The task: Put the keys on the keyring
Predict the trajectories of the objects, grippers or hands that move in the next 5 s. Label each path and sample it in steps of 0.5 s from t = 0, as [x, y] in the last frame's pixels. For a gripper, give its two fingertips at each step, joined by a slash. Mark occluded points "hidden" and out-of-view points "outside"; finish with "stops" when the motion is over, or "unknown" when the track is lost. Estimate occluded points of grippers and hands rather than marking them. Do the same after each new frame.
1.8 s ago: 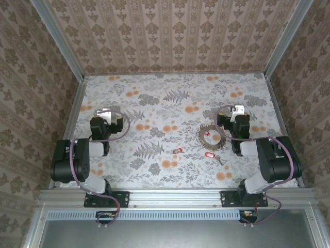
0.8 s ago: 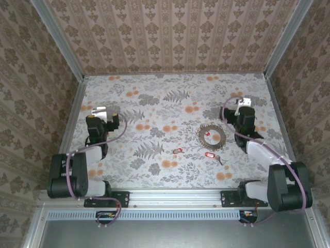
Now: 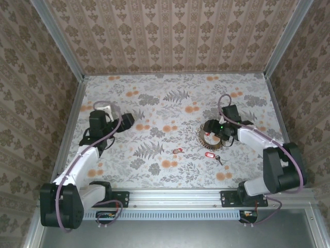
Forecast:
large metal keyring disc: [212, 137] [211, 137] [198, 132] [193, 131] [193, 131] [194, 131] [193, 131] [191, 130] [191, 129] [191, 128] [192, 121]
robot's left gripper: [116, 121]/[131, 116] [133, 123]/[147, 121] [142, 121]/[155, 119] [166, 122]/[175, 122] [175, 127]/[183, 128] [178, 127]/[184, 128] [178, 128]/[183, 129] [178, 128]/[183, 128] [178, 128]/[182, 128] [177, 127]/[182, 127] [165, 117]/[175, 114]
robot's right gripper: [205, 128]/[215, 133] [196, 132]/[205, 135] [182, 127]/[190, 130] [204, 120]/[211, 124] [204, 131]/[211, 135] [203, 131]/[209, 135] [202, 129]/[206, 133] [201, 127]/[205, 132] [200, 127]/[203, 130] [201, 128]/[202, 129] [203, 120]/[204, 120]

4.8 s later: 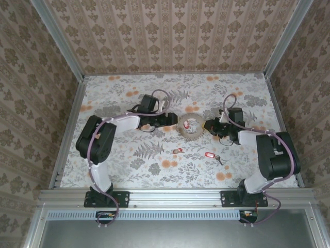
large metal keyring disc: [191, 127] [192, 112] [193, 110] [193, 108] [184, 97] [179, 100] [177, 103] [175, 102] stops
robot's left gripper: [168, 123]/[177, 122] [169, 112]/[177, 107] [181, 109]/[184, 105] [183, 107]/[184, 106] [173, 97]/[174, 96] [167, 97]/[168, 97] [167, 101]/[167, 101] [163, 99]/[163, 99] stops
robot's right gripper: [203, 126]/[203, 126] [205, 113]/[205, 114] [205, 111]/[206, 111] [205, 109]/[205, 110] [208, 103]/[213, 106] [211, 110]/[216, 106] [191, 123]/[194, 119] [189, 123]/[191, 120] [185, 122]/[187, 119] [186, 120]/[188, 117] [185, 119]/[187, 117]

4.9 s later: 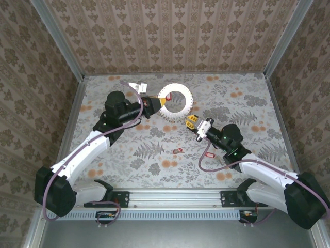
large metal keyring disc: [175, 102] [174, 101] [174, 100] [174, 100] [174, 100] [173, 101] [172, 102] [170, 106] [165, 117] [163, 128] [161, 137]
robot's left gripper: [164, 100]/[164, 100] [163, 99]/[163, 100] [162, 99]/[163, 99] [162, 99]/[163, 99] [162, 99]/[163, 99] [162, 98]/[162, 99] [160, 100]/[161, 100] [158, 107]/[161, 106] [152, 124]/[157, 122] [141, 130]/[148, 127] [136, 120]/[144, 123]
robot's right gripper: [185, 120]/[187, 117] [185, 118]/[186, 116] [184, 117]/[185, 115] [184, 114]/[186, 112] [184, 114]/[186, 112] [184, 114]/[184, 113] [185, 115]/[185, 114] [183, 114]/[183, 114] [175, 118]/[175, 118] [167, 120]/[167, 120] [161, 131]/[161, 130]

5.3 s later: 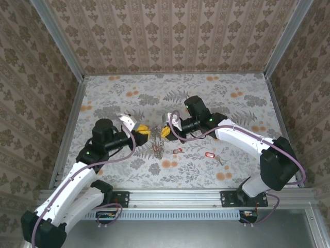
large metal keyring disc: [158, 142] [160, 147] [163, 148] [165, 147] stops
robot's left gripper: [147, 128]/[150, 132] [155, 135]/[157, 140] [159, 137]/[160, 142] [162, 139]/[163, 143] [163, 138]/[164, 141] [164, 140]/[164, 140] [164, 141]/[164, 141] stops
robot's right gripper: [161, 136]/[161, 136] [161, 141]/[161, 141] [163, 143]/[163, 142] [165, 141]/[165, 141] stops

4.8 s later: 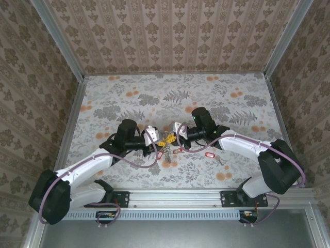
large metal keyring disc: [167, 148] [168, 148] [167, 147] [164, 147] [161, 148] [159, 149] [158, 149] [159, 150] [161, 150] stops
key with red tag: [178, 151] [178, 151] [178, 151] [178, 151] [178, 151] [178, 151] [178, 151] [180, 150] [182, 148] stops
robot's left gripper: [164, 141]/[165, 144] [165, 140]/[165, 142] [165, 141]/[165, 141] [163, 140]/[163, 140] [156, 140]/[156, 140] [155, 142]/[155, 142] [155, 142]/[155, 142] [155, 142]/[155, 142] [157, 142]/[157, 142] stops
robot's right gripper: [167, 141]/[167, 141] [167, 141]/[167, 141] [167, 141]/[167, 139] [181, 129]/[184, 126] [178, 142]/[181, 141] [171, 146]/[175, 144] [171, 149]/[174, 147] [172, 150]/[173, 150] [179, 145]/[180, 144] stops

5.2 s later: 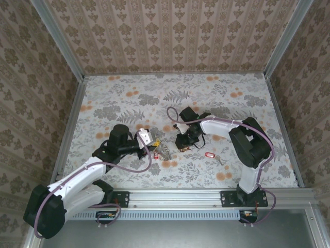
large metal keyring disc: [162, 149] [162, 149] [162, 149] [162, 149] [162, 149] [163, 149] [165, 150] [169, 151] [170, 150] stops
key with red tag: [185, 149] [185, 149] [185, 149] [185, 149] [185, 149] [181, 144] [180, 140] [181, 142] [178, 142] [175, 143] [173, 144]
robot's left gripper: [159, 143]/[159, 143] [159, 143]/[159, 143] [159, 143]/[159, 143] [159, 143]/[159, 143] [159, 143]/[159, 143] [159, 143]/[159, 143] [163, 143]/[163, 143] [167, 144]/[167, 144] [169, 144]/[169, 144] stops
robot's right gripper: [178, 148]/[180, 147] [179, 149]/[181, 148] [179, 149]/[181, 148] [179, 149]/[181, 148] [179, 150]/[181, 149] [180, 147]/[181, 147] [181, 138]/[181, 138] [183, 139]/[183, 138] [178, 143]/[178, 142] [174, 142]/[174, 142] [173, 142]/[173, 142]

